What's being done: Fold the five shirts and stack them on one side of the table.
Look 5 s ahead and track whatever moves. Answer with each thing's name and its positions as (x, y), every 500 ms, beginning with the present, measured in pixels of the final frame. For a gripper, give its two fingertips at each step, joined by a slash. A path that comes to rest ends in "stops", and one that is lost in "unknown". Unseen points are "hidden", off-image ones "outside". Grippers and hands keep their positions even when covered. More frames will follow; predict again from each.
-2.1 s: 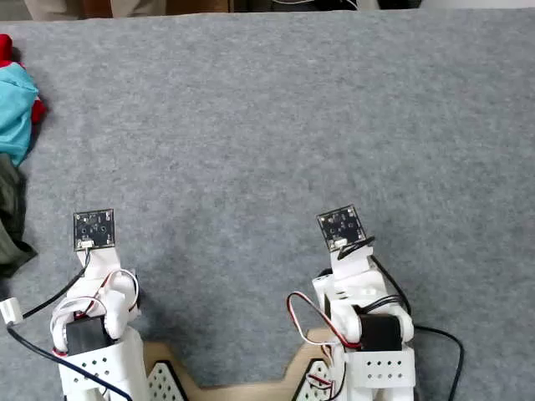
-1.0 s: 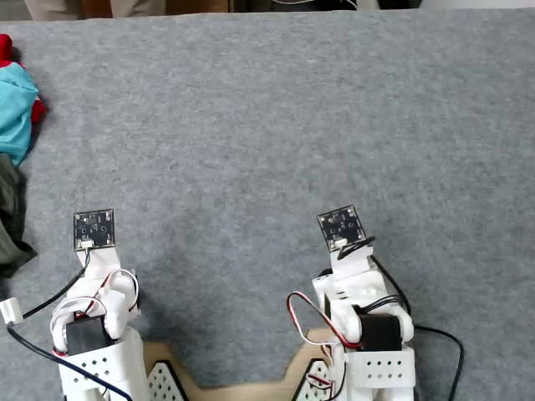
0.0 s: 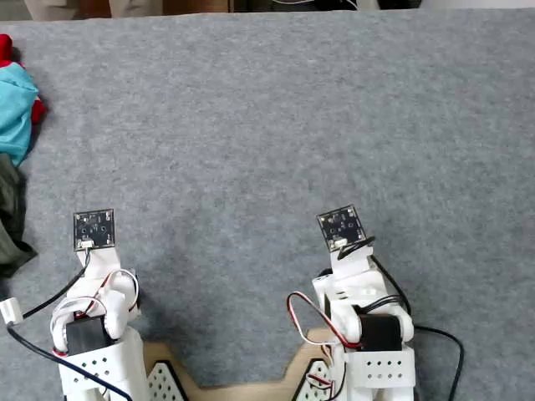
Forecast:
left gripper: (122, 284)/(115, 284) (122, 284)/(115, 284) (122, 284)/(115, 284) (122, 284)/(115, 284) (122, 284)/(115, 284) (122, 284)/(115, 284) (122, 284)/(115, 284) (122, 283)/(115, 283) (103, 272)/(96, 272) (28, 246)/(20, 249) outside
right gripper: (326, 273)/(334, 272) (326, 273)/(334, 272) (326, 273)/(334, 272) (326, 273)/(334, 272) (326, 273)/(334, 272) (326, 273)/(334, 272) (326, 273)/(334, 272) (326, 271)/(334, 270) (331, 251)/(338, 249) (350, 184)/(357, 181) (368, 107)/(377, 104)

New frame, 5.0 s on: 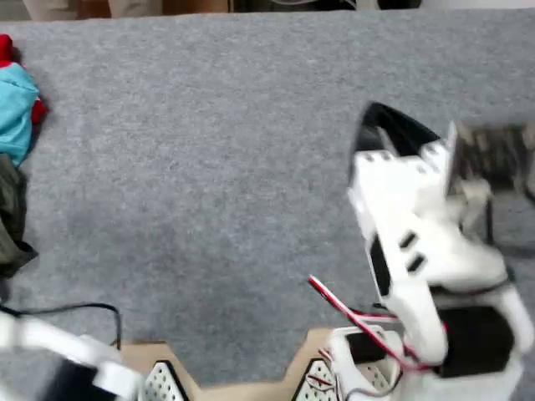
white printed t-shirt: hidden hidden hidden hidden hidden (200, 227) (204, 227) (204, 227) (205, 227) (219, 222) (280, 205)
left gripper: outside outside outside outside outside (223, 240)/(187, 211) (112, 180)/(54, 196) outside (15, 303)/(0, 334) (28, 293)/(1, 323) (53, 275)/(8, 297)
right gripper: (368, 107)/(377, 104) (269, 155)/(279, 150) (247, 165)/(257, 160) (251, 160)/(261, 155) (371, 160)/(382, 158) (445, 158)/(458, 156) (336, 146)/(356, 134) (199, 169)/(217, 150) (179, 174)/(189, 164) (224, 151)/(231, 147) (341, 117)/(349, 115)

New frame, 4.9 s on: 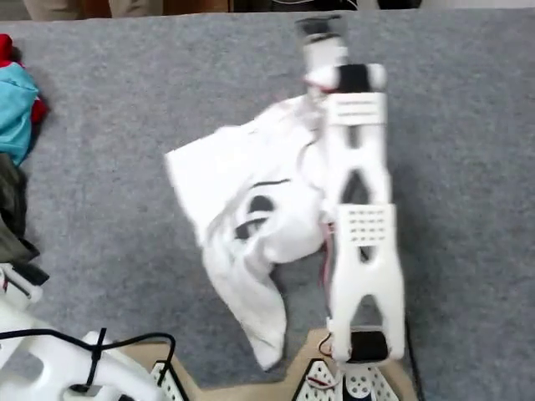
white printed t-shirt: (264, 206) (343, 204) (356, 209) stops
left gripper: (48, 278)/(4, 301) (76, 262)/(21, 280) (124, 247)/(65, 259) (138, 246)/(79, 256) (147, 246)/(87, 254) (157, 255)/(99, 255) stops
right gripper: (318, 107)/(326, 105) (433, 155)/(441, 156) (461, 150)/(483, 154) (352, 128)/(380, 124) (346, 132)/(376, 129) (347, 138)/(374, 136) (346, 139)/(366, 137) (348, 135)/(356, 134) (349, 130)/(373, 129) (349, 132)/(374, 131) (348, 137)/(364, 135)

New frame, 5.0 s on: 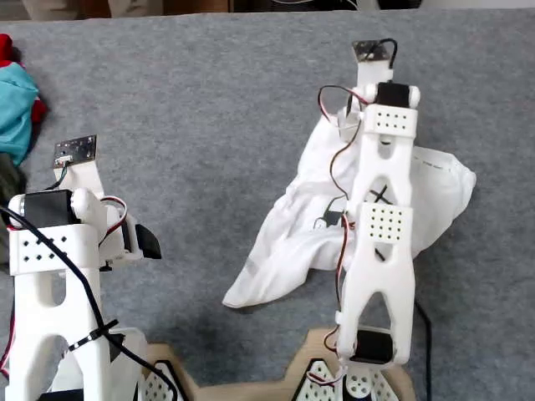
white printed t-shirt: (354, 207) (354, 207) (355, 207) (358, 206) (358, 206) (358, 206) (358, 206) (359, 205) (361, 198) (344, 167) (307, 165)
left gripper: (160, 256)/(102, 255) (160, 256)/(102, 255) (177, 257)/(121, 253) (236, 264)/(192, 252) (247, 292)/(217, 273) (242, 292)/(222, 277) (240, 293)/(228, 283) (241, 294)/(234, 288) (229, 252)/(224, 248) (199, 156)/(191, 154) (131, 109)/(118, 101)
right gripper: (348, 137)/(364, 135) (353, 135)/(364, 134) (359, 134)/(368, 134) (375, 133)/(384, 133) (375, 132)/(384, 132) (375, 132)/(384, 132) (375, 132)/(384, 132) (375, 132)/(384, 132) (382, 118)/(391, 118) (418, 62)/(427, 62) (486, 38)/(493, 35)

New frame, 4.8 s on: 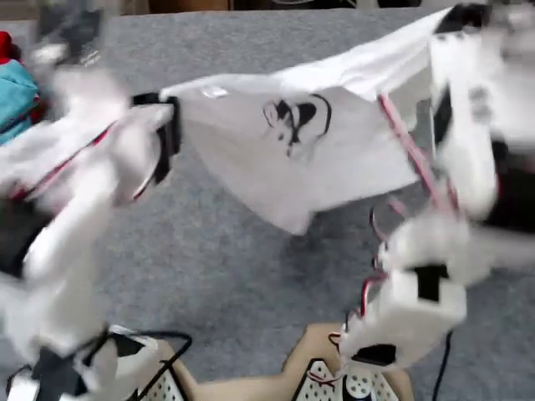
white printed t-shirt: (313, 134) (297, 213) (276, 198) (260, 187) (251, 182) (249, 190) (247, 198) (245, 206) stops
left gripper: (172, 98)/(160, 94) (70, 125)/(53, 111) (104, 114)/(92, 107) (127, 105)/(118, 103) (134, 100)/(125, 99) (138, 118)/(123, 118) (143, 135)/(122, 136) (147, 152)/(121, 155) (160, 171)/(135, 170) (167, 180)/(147, 177) (172, 183)/(158, 179)
right gripper: (455, 8)/(465, 7) (532, 82)/(533, 79) (443, 47)/(450, 43) (376, 25)/(385, 21) (342, 22)/(350, 18) (313, 42)/(327, 36) (284, 63)/(303, 55) (256, 84)/(280, 74) (247, 97)/(277, 80) (246, 98)/(276, 79) (250, 91)/(280, 72)

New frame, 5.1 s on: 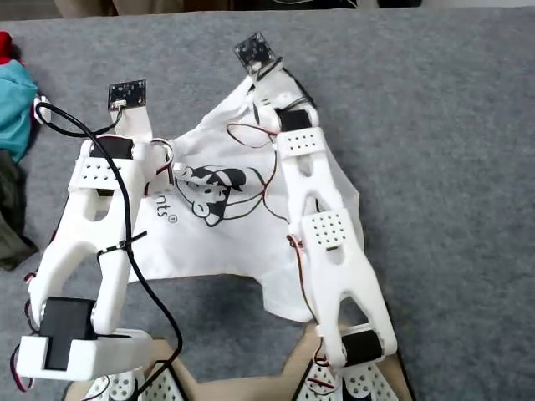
white printed t-shirt: (247, 204) (247, 204) (246, 206) (246, 208) (246, 208) (246, 208) (246, 208) (246, 209) (246, 207) (248, 214) (252, 226)
left gripper: (172, 183)/(159, 180) (171, 185)/(161, 182) (168, 192)/(159, 189) (165, 199)/(156, 195) (166, 205)/(157, 200) (166, 206)/(157, 201) (166, 206)/(157, 202) (140, 205)/(132, 201) (119, 211)/(111, 207) (115, 235)/(108, 230) (117, 255)/(109, 250)
right gripper: (251, 89)/(282, 70) (261, 95)/(288, 85) (246, 96)/(269, 87) (231, 97)/(251, 89) (226, 90)/(249, 87) (229, 98)/(241, 93) (237, 105)/(245, 101) (259, 107)/(267, 103) (309, 91)/(317, 88) (330, 108)/(338, 106) (339, 188)/(348, 186)

